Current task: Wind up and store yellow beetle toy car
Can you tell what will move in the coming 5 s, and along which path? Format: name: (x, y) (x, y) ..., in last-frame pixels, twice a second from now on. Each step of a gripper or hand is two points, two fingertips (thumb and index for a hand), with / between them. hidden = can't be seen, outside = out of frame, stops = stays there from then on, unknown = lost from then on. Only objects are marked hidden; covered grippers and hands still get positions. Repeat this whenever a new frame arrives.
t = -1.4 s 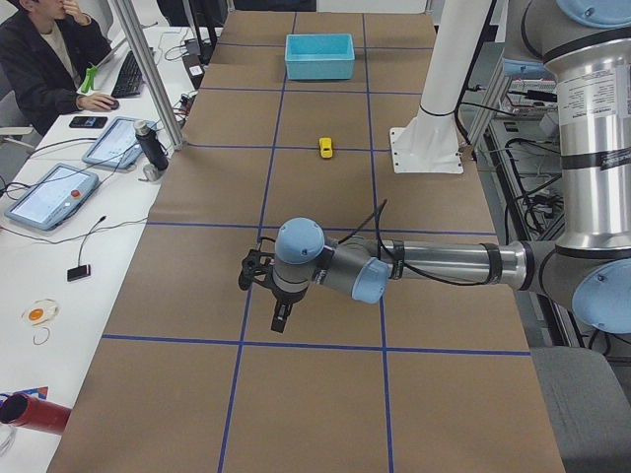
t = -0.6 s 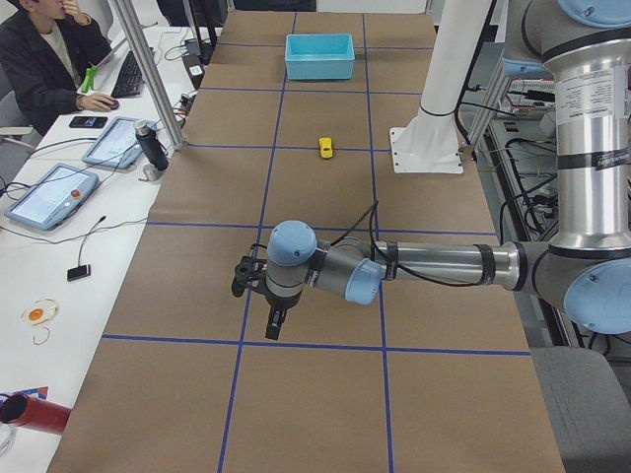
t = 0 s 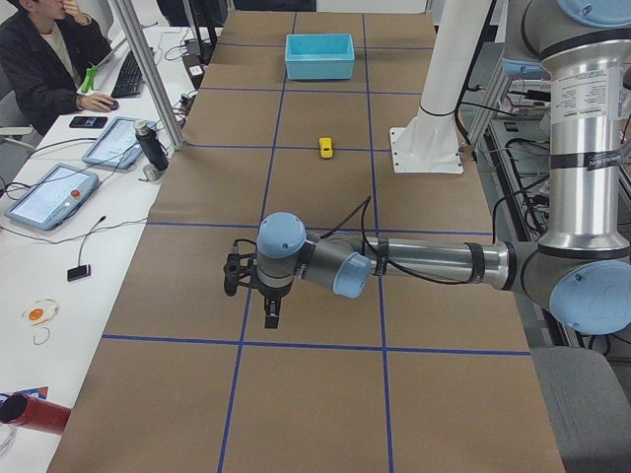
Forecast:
robot's left gripper: (269, 320)/(271, 286) (256, 280)/(252, 250) (258, 240)/(249, 215) (272, 213)/(258, 192) (297, 178)/(279, 163) (311, 166)/(291, 153) (321, 173)/(301, 161) (332, 168)/(310, 158) (335, 156)/(313, 150) (331, 148)/(309, 143) (331, 145)/(310, 142)
robot's right gripper: outside outside outside outside outside (349, 1)/outside (351, 2)/outside stops

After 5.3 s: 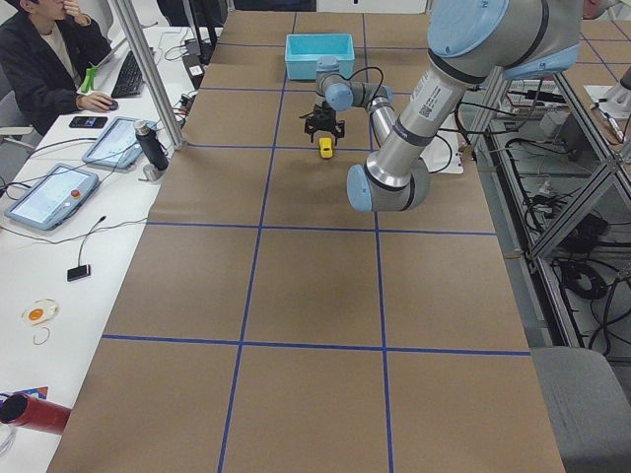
hand on the left: (65, 10)/(62, 2) (65, 10)/(62, 2) (65, 10)/(62, 2) (65, 10)/(62, 2) (65, 10)/(62, 2) (65, 10)/(62, 2) (65, 10)/(62, 2) (65, 10)/(62, 2) (75, 23)/(76, 17) (88, 40)/(95, 38) (101, 57)/(114, 59)
robot's left gripper: (336, 146)/(314, 143) (338, 145)/(317, 143) (338, 146)/(317, 144) (338, 147)/(319, 145) (333, 148)/(322, 147) (332, 149)/(322, 148) (332, 150)/(322, 149) (332, 152)/(322, 151) stops

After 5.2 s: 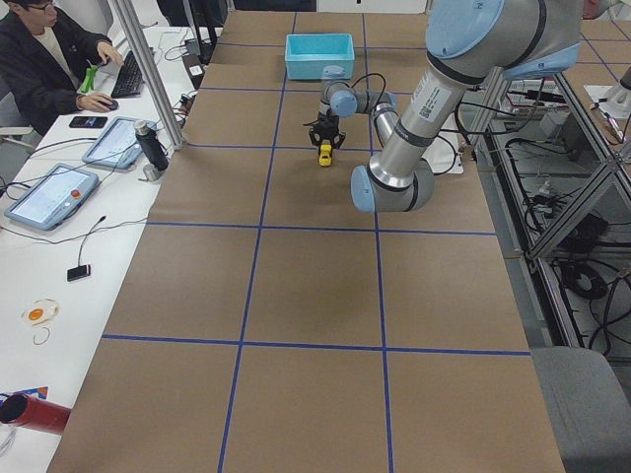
yellow beetle toy car: (325, 155) (325, 156) (324, 158) (322, 159) (322, 160) (321, 162) hidden hidden hidden hidden (335, 85)
hand on the left: (106, 62)/(120, 65) (113, 71)/(126, 76) (92, 44)/(97, 43) (66, 12)/(63, 5) (64, 11)/(60, 3) (63, 12)/(59, 4) (61, 14)/(57, 6) (60, 16)/(55, 8) stops
robot's left gripper: (330, 156)/(320, 155) (331, 158)/(321, 156) (330, 159)/(320, 157) (328, 160)/(318, 159) (328, 163)/(317, 161) (327, 163)/(316, 161) (331, 156)/(309, 151) (329, 160)/(308, 153) (318, 165)/(300, 154) (305, 172)/(292, 157) (293, 184)/(284, 168)
robot's right gripper: (359, 4)/outside (360, 4)/outside (360, 4)/outside (360, 4)/outside (361, 4)/outside (361, 4)/outside (361, 4)/outside (361, 4)/outside (359, 4)/outside (351, 1)/outside (337, 1)/outside

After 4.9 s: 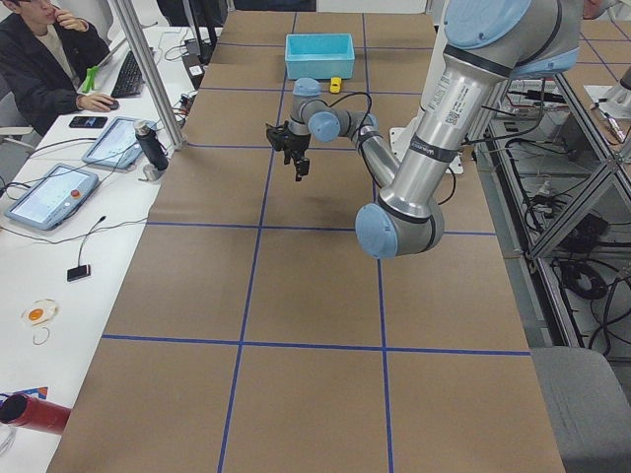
robot's left gripper: (297, 182)/(287, 166) (283, 200)/(278, 182) (269, 222)/(269, 201) (262, 254)/(267, 230) (267, 287)/(275, 260) (278, 308)/(290, 279) (278, 313)/(292, 285) (277, 317)/(293, 289) stops
robot's right gripper: outside (326, 5)/outside (314, 13)/(320, 7) (306, 23)/(316, 17) (302, 34)/(317, 30) (305, 47)/(322, 44) (313, 61)/(331, 59) (320, 77)/(339, 75) (325, 83)/(343, 82) stops

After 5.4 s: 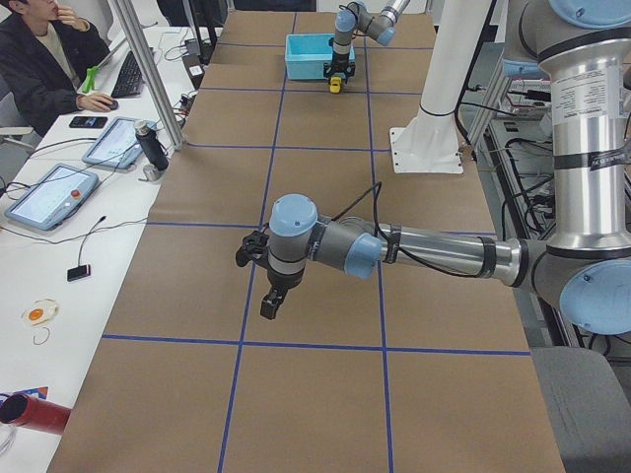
yellow beetle toy car: (335, 85) (337, 85) (336, 82) (333, 73) (330, 58) (326, 43) (327, 48) (329, 52) (328, 56) stops
hand on the left: (60, 17)/(56, 7) (60, 17)/(56, 7) (60, 17)/(56, 7) (72, 25)/(71, 17) (96, 41)/(102, 37) (121, 57)/(132, 57) (121, 57)/(133, 57) (121, 57)/(133, 57) (121, 57)/(133, 57) (115, 49)/(125, 49) (105, 37)/(112, 37)
robot's left gripper: (272, 316)/(290, 288) (271, 316)/(289, 288) (270, 318)/(289, 290) (272, 317)/(290, 288) (275, 312)/(293, 284) (274, 311)/(292, 282) (273, 308)/(293, 280) (272, 304)/(292, 277) (272, 301)/(292, 274) stops
robot's right gripper: (330, 85)/(347, 84) (334, 86)/(343, 86) (332, 85)/(341, 85) (325, 71)/(335, 70) (316, 53)/(325, 51) (321, 46)/(330, 45) (324, 54)/(332, 53) (325, 55)/(334, 55) (323, 55)/(337, 55) (318, 51)/(335, 51) (319, 41)/(331, 38)

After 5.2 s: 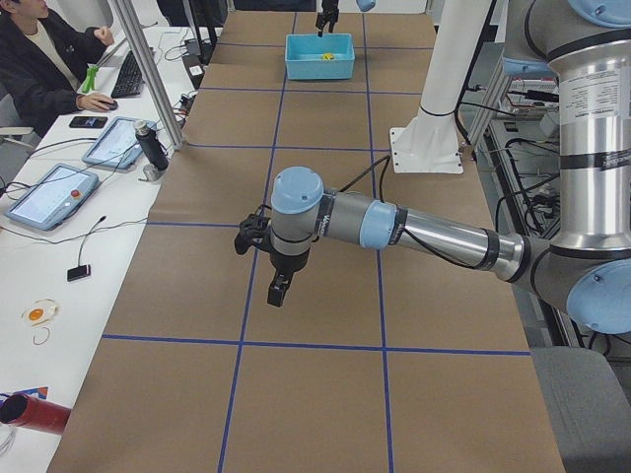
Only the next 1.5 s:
hand on the left: (102, 33)/(107, 33) (70, 18)/(64, 11) (64, 19)/(58, 11) (58, 20)/(53, 10)
robot's left gripper: (278, 303)/(292, 271) (278, 312)/(290, 280) (264, 317)/(277, 285) (259, 317)/(273, 284)
robot's right gripper: (320, 39)/(330, 35) (326, 27)/(329, 19) (328, 19)/(327, 10) (323, 17)/(320, 8)

